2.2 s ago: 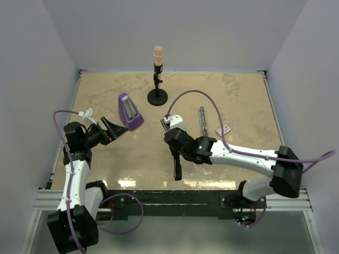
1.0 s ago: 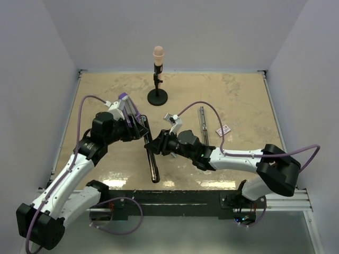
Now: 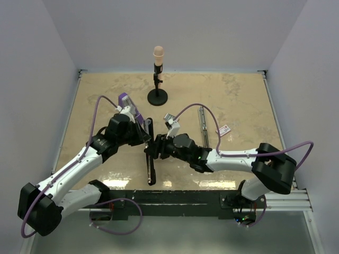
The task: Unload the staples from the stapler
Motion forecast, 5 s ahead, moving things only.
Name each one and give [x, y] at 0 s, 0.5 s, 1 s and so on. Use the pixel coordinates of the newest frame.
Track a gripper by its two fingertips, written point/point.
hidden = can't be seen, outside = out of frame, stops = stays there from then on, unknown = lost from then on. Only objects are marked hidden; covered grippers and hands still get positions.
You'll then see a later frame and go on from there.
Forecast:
black opened stapler: [150, 151] [129, 151] [112, 146] [108, 141] [104, 136] stops
robot's left gripper: [148, 137]/[150, 137] [123, 139]/[125, 138] [96, 129]/[98, 128] [91, 122]/[92, 121] [96, 127]/[99, 125] [89, 123]/[101, 115] [103, 117]/[120, 112] [92, 116]/[111, 110] [90, 118]/[108, 111] stops
robot's right gripper: [144, 150]/[151, 148] [143, 155]/[154, 149] [151, 150]/[163, 144] [159, 147]/[172, 142] [159, 148]/[173, 143] [165, 140]/[181, 137] [176, 120]/[194, 116] [165, 118]/[178, 108] [165, 124]/[174, 112] [164, 123]/[170, 114] [163, 127]/[168, 119]

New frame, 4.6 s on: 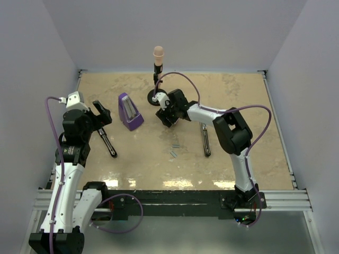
small tray of staples: [171, 119] hidden hidden hidden hidden [161, 149] stops
robot's left gripper: [90, 118]/[108, 111] [90, 118]/[108, 111] [90, 118]/[108, 111] [89, 118]/[107, 111] [90, 118]/[108, 111] [91, 118]/[110, 111] [92, 118]/[110, 111] [92, 118]/[110, 111] [92, 117]/[110, 111] [92, 117]/[110, 111] [112, 116]/[126, 115]
robot's right gripper: [164, 124]/[170, 115] [162, 131]/[166, 123] [154, 146]/[156, 138] [154, 156]/[158, 144] [163, 139]/[171, 132] [174, 148]/[180, 142] [175, 148]/[180, 144] [174, 154]/[179, 150] [172, 157]/[177, 153] [173, 157]/[176, 155] [170, 152]/[172, 151]

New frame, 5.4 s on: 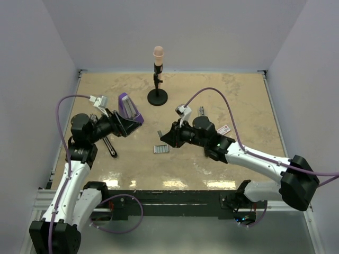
silver staple strip: [160, 134] [156, 130] [154, 130] [153, 132] [153, 133] [153, 133] [154, 133] [154, 131] [154, 126] hidden hidden
robot's left gripper: [133, 120]/[141, 123] [148, 127]/[149, 131] [152, 130]/[152, 135] [154, 131]/[154, 134] [154, 132]/[154, 134] [154, 131]/[154, 134] [154, 131]/[154, 133] [154, 132]/[154, 133] [153, 124]/[154, 124] [161, 140]/[163, 140] [158, 144]/[160, 144]
robot's right gripper: [161, 138]/[162, 137] [156, 134]/[157, 133] [156, 136]/[156, 135] [154, 137]/[155, 136] [154, 138]/[155, 136] [155, 139]/[155, 137] [156, 138]/[156, 137] [156, 138]/[156, 136] [162, 139]/[168, 128] [180, 135]/[191, 126] [187, 136]/[199, 127]

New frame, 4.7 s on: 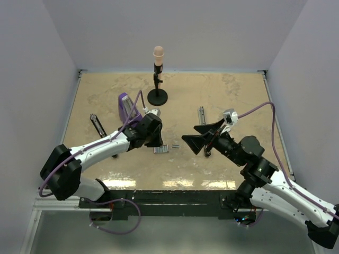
robot's left gripper: [160, 143]/[162, 143] [158, 144]/[160, 144] [157, 146]/[160, 145] [157, 147]/[159, 146] [157, 147]/[159, 147] [158, 147]/[160, 147] [157, 147]/[160, 147] [157, 148]/[161, 147] [157, 142]/[163, 141] [139, 135]/[145, 133] [141, 143]/[148, 141]
robot's right gripper: [183, 135]/[194, 126] [188, 136]/[200, 127] [187, 136]/[199, 128] [187, 136]/[199, 128] [187, 136]/[199, 128] [186, 137]/[199, 128] [186, 137]/[198, 128] [186, 137]/[198, 128] [179, 138]/[192, 131] [171, 144]/[182, 139] [174, 146]/[181, 142]

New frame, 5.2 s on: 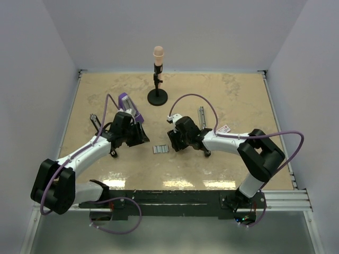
robot's left gripper: [142, 142]/[149, 140] [142, 143]/[149, 141] [143, 142]/[149, 140] [143, 142]/[149, 140] [143, 142]/[150, 140] [145, 141]/[151, 139] [152, 132]/[157, 132] [162, 130]/[165, 132] [161, 129]/[163, 132] [164, 130]/[164, 133] [164, 130]/[165, 133]
robot's right gripper: [173, 146]/[179, 142] [171, 148]/[176, 144] [171, 150]/[175, 147] [171, 151]/[175, 148] [172, 151]/[175, 149] [174, 150]/[176, 149] [172, 136]/[173, 135] [166, 132]/[167, 131] stops

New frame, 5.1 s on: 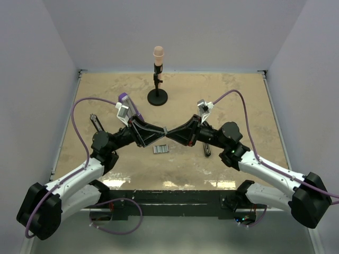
silver staple strip: [165, 130] [164, 131] [165, 131] [165, 133] [165, 135] hidden [162, 148] stops
robot's left gripper: [165, 130]/[165, 133] [165, 129]/[165, 132] [165, 129]/[165, 131] [165, 130]/[165, 131] [166, 129]/[167, 129] [157, 141]/[159, 140] [159, 144]/[162, 144] [159, 146]/[162, 145] [156, 140]/[159, 139] [148, 143]/[151, 141] [152, 146]/[155, 145]
robot's right gripper: [167, 134]/[167, 133] [166, 135]/[166, 133] [166, 136]/[166, 134] [168, 138]/[170, 132] [176, 136]/[183, 127] [182, 135]/[191, 127] [184, 135]/[195, 128] [185, 135]/[196, 127] [179, 135]/[192, 128] [161, 135]/[170, 130] [158, 140]/[164, 136]

